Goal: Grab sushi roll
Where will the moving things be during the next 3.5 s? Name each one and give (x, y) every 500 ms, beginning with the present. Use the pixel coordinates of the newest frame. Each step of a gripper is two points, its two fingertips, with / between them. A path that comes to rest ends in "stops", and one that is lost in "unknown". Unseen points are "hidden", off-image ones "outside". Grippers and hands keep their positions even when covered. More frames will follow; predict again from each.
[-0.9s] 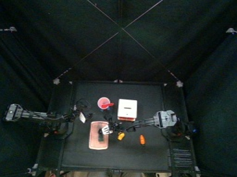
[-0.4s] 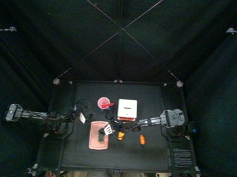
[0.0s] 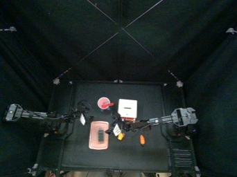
robot's left gripper: (93, 111)/(96, 117) (94, 114)/(97, 120) (89, 115)/(94, 121) (90, 125)/(96, 129) (96, 134)/(102, 139) (99, 133)/(106, 137) stops
robot's right gripper: (105, 131)/(109, 126) (115, 131)/(117, 124) (125, 131)/(125, 123) (132, 133)/(131, 125) stops

